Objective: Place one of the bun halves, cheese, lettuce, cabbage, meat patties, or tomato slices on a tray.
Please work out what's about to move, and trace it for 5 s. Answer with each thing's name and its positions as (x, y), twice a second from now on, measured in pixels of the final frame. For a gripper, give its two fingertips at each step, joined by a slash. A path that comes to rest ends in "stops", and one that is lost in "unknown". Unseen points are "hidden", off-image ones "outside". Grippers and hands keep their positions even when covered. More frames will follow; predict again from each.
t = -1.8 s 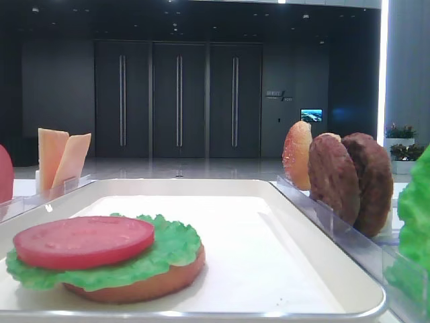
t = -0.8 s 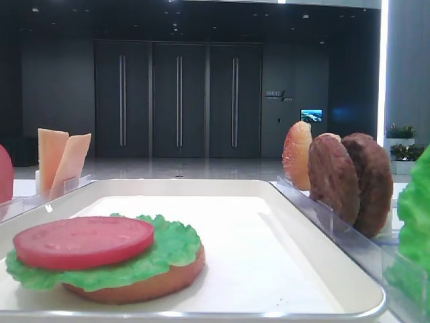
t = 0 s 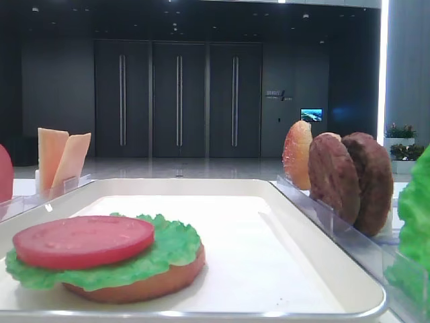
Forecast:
robot's right gripper: outside outside outside (364, 47)/(406, 50) (305, 78)/(352, 85) (295, 109)/(342, 115) (287, 126)/(332, 131) (282, 154)/(325, 157) (285, 168)/(323, 170) (306, 167)/(320, 167) (315, 160)/(327, 160)

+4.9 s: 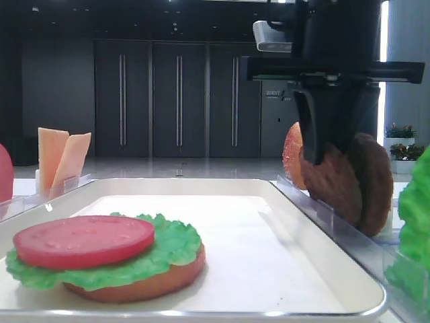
brown meat patty: (331, 184) (343, 125) (356, 55) (311, 22) (229, 12) (189, 18) (111, 46) (124, 90) (103, 108) (81, 126) (57, 158)
robot's right gripper: (312, 165)/(325, 165) (329, 102)/(341, 103) (359, 40)/(372, 41) outside outside outside outside (145, 38)/(159, 59) (67, 65)/(81, 85) (82, 87)/(94, 104) (86, 107)/(97, 124)

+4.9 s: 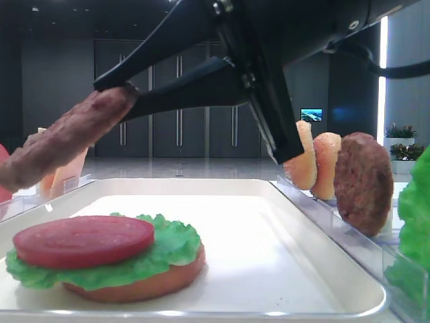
brown meat patty: (65, 139) (64, 155) (74, 152) (72, 156) (67, 177) (69, 177) (79, 179) (81, 186) (84, 188) (98, 192) (111, 197)
robot's right gripper: (94, 94)/(105, 111) (83, 120)/(94, 137) (103, 123)/(112, 139) (102, 111)/(111, 127) (99, 135)/(107, 151) (97, 144)/(105, 160) (108, 137)/(116, 152) (111, 149)/(119, 164) (110, 148)/(118, 163) (106, 140)/(129, 181) (132, 143)/(160, 178)

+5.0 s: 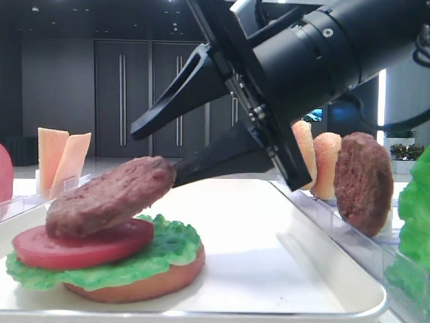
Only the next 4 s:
brown meat patty: (111, 197) (116, 220) stops
robot's right gripper: (132, 143)/(160, 178) (174, 155)/(203, 179) (281, 71)/(306, 88) outside outside outside outside outside outside

